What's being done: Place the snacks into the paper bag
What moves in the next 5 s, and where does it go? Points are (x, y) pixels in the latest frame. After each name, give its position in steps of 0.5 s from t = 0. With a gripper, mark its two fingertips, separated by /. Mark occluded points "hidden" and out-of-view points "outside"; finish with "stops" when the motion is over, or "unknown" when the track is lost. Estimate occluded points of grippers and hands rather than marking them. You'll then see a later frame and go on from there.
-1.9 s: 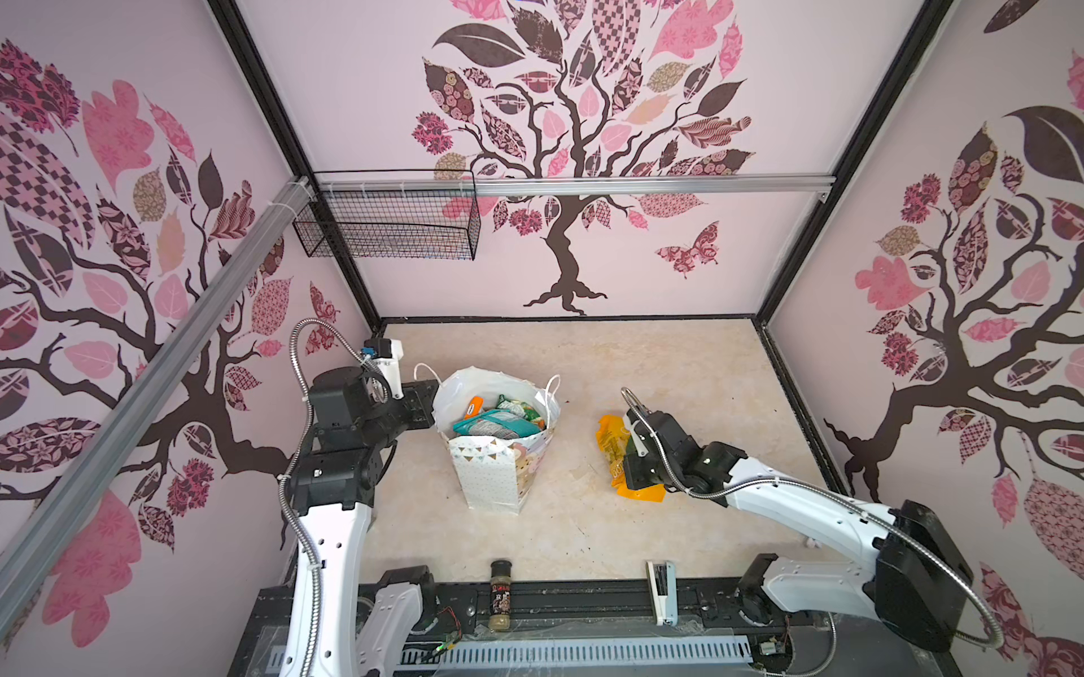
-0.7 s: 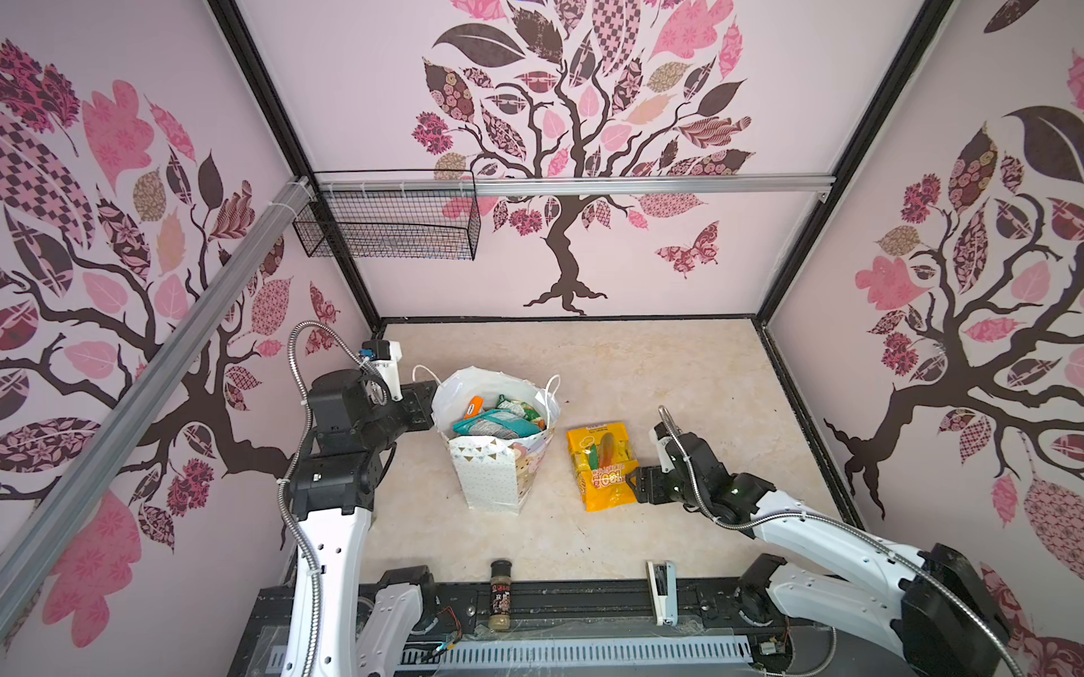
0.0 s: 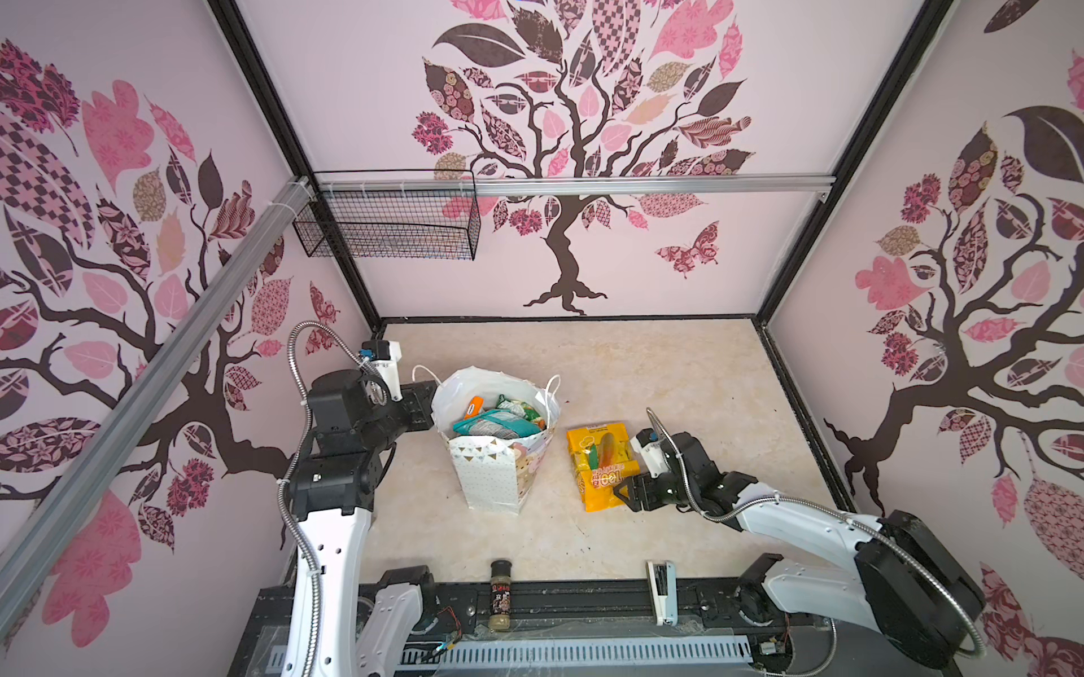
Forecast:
yellow snack pouch: (605, 465) (597, 468) (592, 469) (589, 467) (590, 467) (603, 463) (611, 453) (602, 423) (571, 390) (530, 379) (489, 367)
right gripper: (613, 487)/(630, 508) (604, 499)/(626, 517) (601, 497)/(621, 514) (602, 492)/(618, 509) (603, 490)/(615, 504) (609, 477)/(618, 489) (615, 453)/(621, 464) (610, 418)/(616, 429) (581, 385)/(587, 397) (538, 371)/(545, 384) (495, 357)/(502, 370)

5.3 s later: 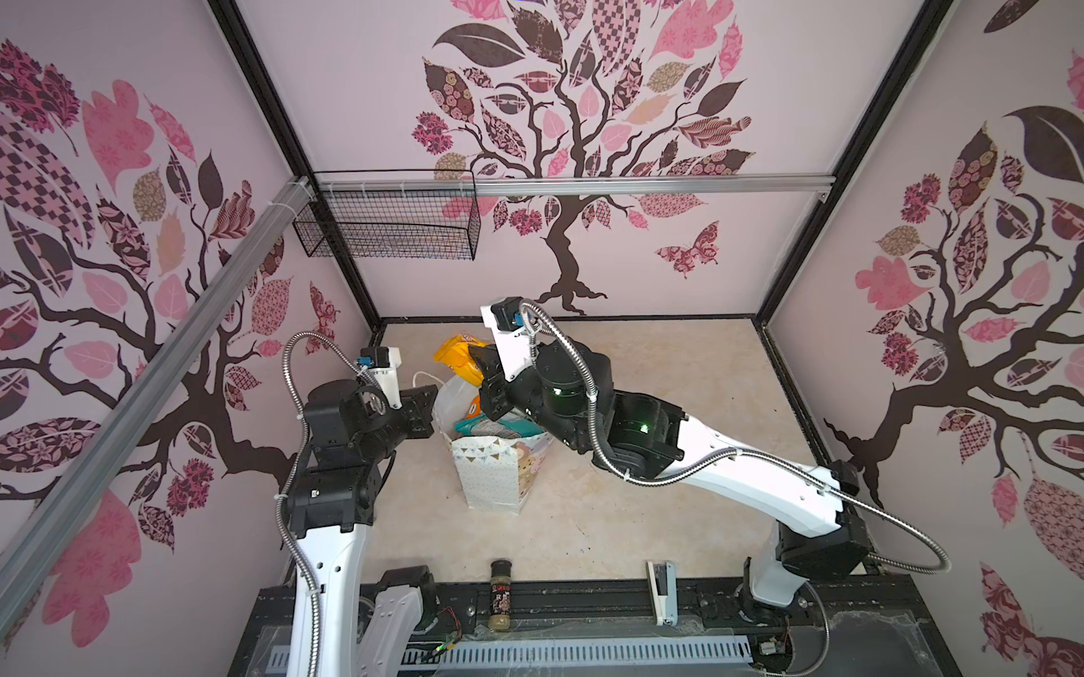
yellow snack pouch: (464, 361) (453, 359) (442, 357) (469, 366) (469, 384) (473, 390) (473, 394) (480, 401) (496, 414) stops
left gripper: (437, 389)/(434, 394) (437, 389)/(434, 394) (437, 389)/(434, 394) (437, 389)/(433, 394) (435, 389)/(432, 394) (434, 389)/(430, 394) (434, 389)/(430, 394) (434, 389)/(431, 394) (437, 388)/(430, 392) (453, 383)/(436, 382) (500, 371)/(483, 368)
right gripper: (469, 349)/(476, 362) (458, 346)/(466, 360) (447, 344)/(455, 357) (467, 354)/(474, 367) (467, 369)/(474, 381) (471, 376)/(479, 390) (473, 384)/(484, 401) (474, 386)/(490, 413) (480, 380)/(509, 417) (522, 396)/(544, 429) (538, 391)/(550, 417)

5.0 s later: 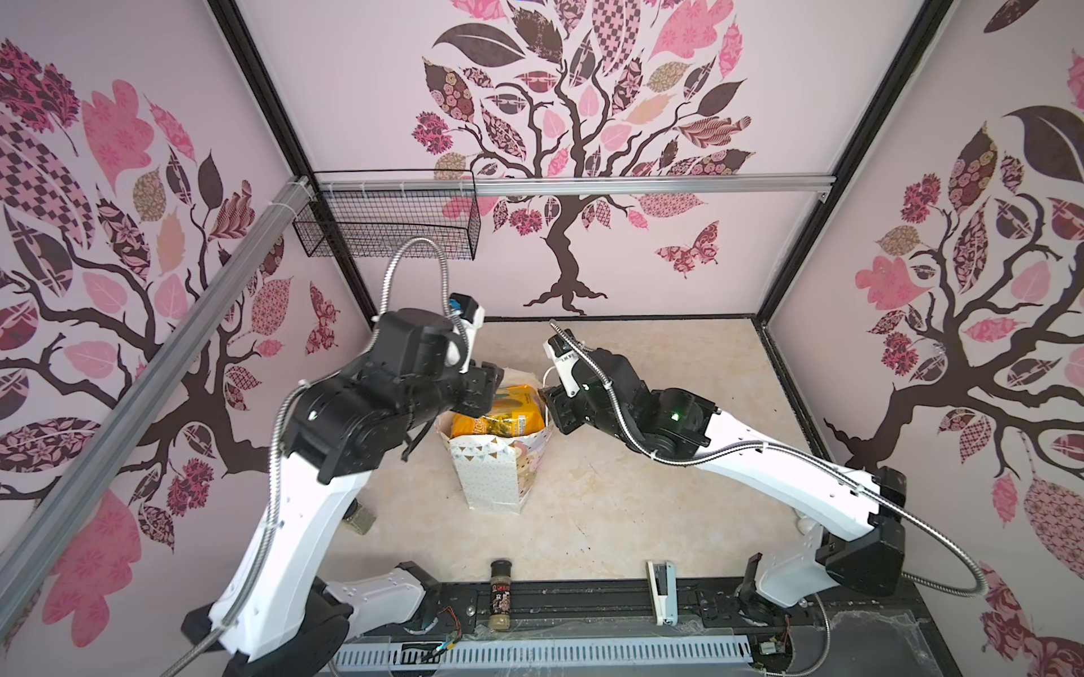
yellow snack pouch: (496, 413) (496, 413) (497, 413) (499, 413) (502, 412) (520, 406) (546, 401) (572, 398) stops
white paper bag: (495, 438) (495, 438) (497, 438) (498, 438) (501, 438) (524, 428) (550, 421) (574, 421) stops
left gripper: (503, 371)/(486, 367) (514, 377)/(499, 375) (517, 391)/(502, 389) (521, 398)/(506, 396) (523, 402)/(510, 400) (515, 348)/(500, 348) (487, 321)/(470, 323) (448, 346)/(431, 351) (430, 391)/(411, 396) (451, 410)/(429, 413) (459, 410)/(435, 412)
right gripper: (539, 391)/(550, 416) (540, 393)/(549, 411) (543, 398)/(551, 411) (547, 399)/(554, 410) (552, 397)/(559, 407) (579, 363)/(586, 373) (607, 353)/(617, 371) (638, 367)/(651, 398) (692, 382)/(682, 416) (704, 411)/(695, 432) (700, 406)/(691, 430)

